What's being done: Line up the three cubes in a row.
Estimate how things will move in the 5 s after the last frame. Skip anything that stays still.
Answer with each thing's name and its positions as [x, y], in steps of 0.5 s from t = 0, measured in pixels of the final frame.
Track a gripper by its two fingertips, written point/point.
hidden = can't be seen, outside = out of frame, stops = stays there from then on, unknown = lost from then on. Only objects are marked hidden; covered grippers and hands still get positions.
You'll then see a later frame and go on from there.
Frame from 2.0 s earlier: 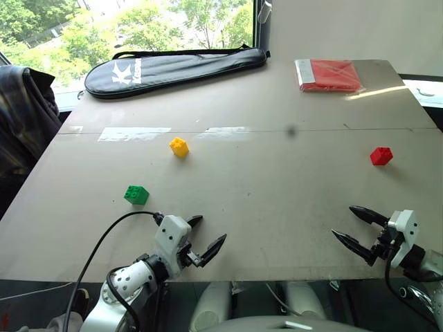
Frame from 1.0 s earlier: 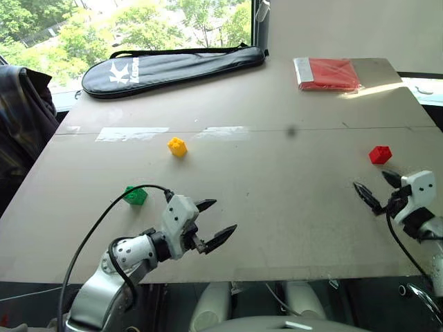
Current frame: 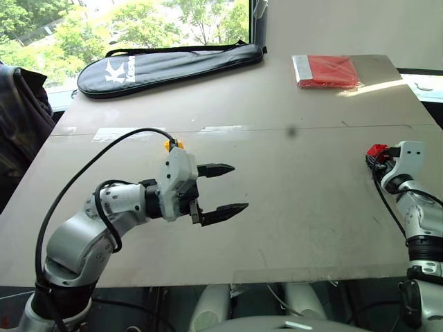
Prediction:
red cube: [378, 154] [354, 171] [324, 194] [319, 187] [318, 192] [317, 188] [316, 187] [318, 185] [318, 185] [318, 182] [317, 178]
left gripper: [235, 168]/[248, 204] [235, 172]/[245, 210] [232, 179]/[239, 219] [233, 187]/[242, 227] [232, 185]/[242, 225] [234, 185]/[243, 225] [233, 185]/[242, 224] [175, 183]/[203, 203] [175, 203]/[203, 223] [206, 199]/[224, 233] [222, 188]/[233, 230]
right gripper: [386, 149]/[368, 156] [360, 164]/[346, 177] [328, 184]/[320, 204] [320, 178]/[316, 198] [309, 179]/[316, 205] [315, 170]/[320, 198] [317, 167]/[322, 195] [334, 149]/[335, 181] [338, 176]/[332, 204] [331, 172]/[317, 193] [326, 167]/[306, 183]

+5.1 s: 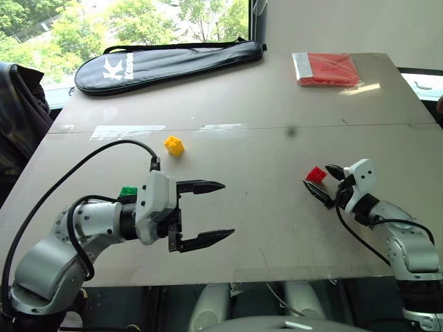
red cube: [316, 177] [317, 178] [316, 183] [319, 185] [319, 185] [318, 186] [319, 187] [321, 188] stops
green cube: [131, 196] [131, 196] [131, 196] hidden hidden hidden [133, 195] [137, 193] [139, 192] [152, 189] [183, 183]
left gripper: [225, 186]/[235, 230] [224, 179]/[237, 217] [233, 176]/[245, 215] [234, 178]/[244, 217] [233, 182]/[239, 223] [227, 184]/[235, 222] [201, 192]/[219, 220] [148, 199]/[182, 210] [112, 197]/[149, 201] [129, 189]/[159, 193] [170, 181]/[190, 189]
right gripper: [325, 166]/[303, 181] [322, 170]/[308, 178] [323, 178]/[307, 182] [326, 181]/[310, 183] [329, 181]/[308, 185] [333, 183]/[305, 191] [336, 187]/[316, 209] [341, 192]/[335, 231] [344, 191]/[338, 231] [341, 189]/[333, 228] [341, 191]/[334, 231]

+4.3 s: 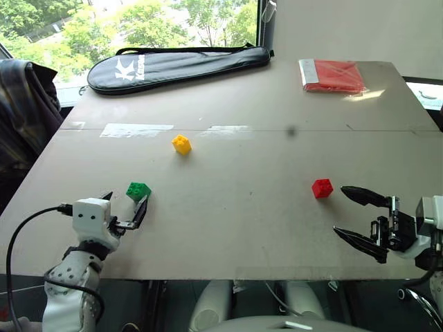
green cube: [139, 192] [170, 185] [201, 179] [257, 190] [282, 190] [283, 190] [284, 190] [286, 191] [289, 193] stops
left gripper: [113, 192]/[147, 195] [154, 184]/[178, 191] [195, 177]/[208, 187] [255, 185]/[259, 200] [280, 184]/[283, 199] [281, 184]/[283, 199] [282, 185]/[285, 200] [284, 186]/[287, 201] [283, 179]/[288, 205] [283, 178]/[289, 204] [289, 175]/[296, 202]
right gripper: [341, 188]/[333, 227] [341, 190]/[334, 230] [341, 192]/[335, 232] [341, 193]/[334, 232] [353, 198]/[339, 230] [353, 194]/[339, 225] [352, 191]/[338, 222] stops

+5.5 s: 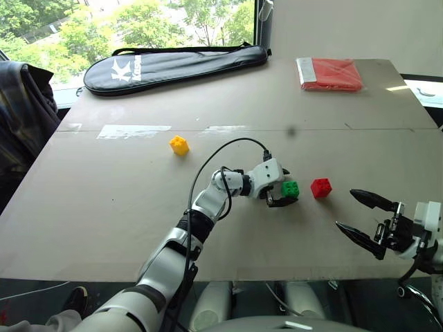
yellow cube: [179, 145] [176, 146] [176, 146] [180, 145] [181, 145] [183, 145] [198, 154] [228, 174] [258, 193] stops
left gripper: [290, 173]/[298, 199] [287, 178]/[294, 205] [251, 143]/[266, 168] [172, 144]/[196, 158] [169, 142]/[190, 154] [177, 143]/[193, 151] [194, 152]/[207, 160] [225, 169]/[235, 182] [257, 186]/[263, 203] [260, 185]/[265, 205] [264, 183]/[267, 207]
right gripper: [350, 191]/[336, 222] [349, 190]/[335, 222] [347, 184]/[333, 217] [339, 174]/[324, 205] [337, 173]/[321, 203] [335, 172]/[320, 203] [336, 175]/[320, 207] [338, 185]/[322, 217] [341, 195]/[325, 228] stops

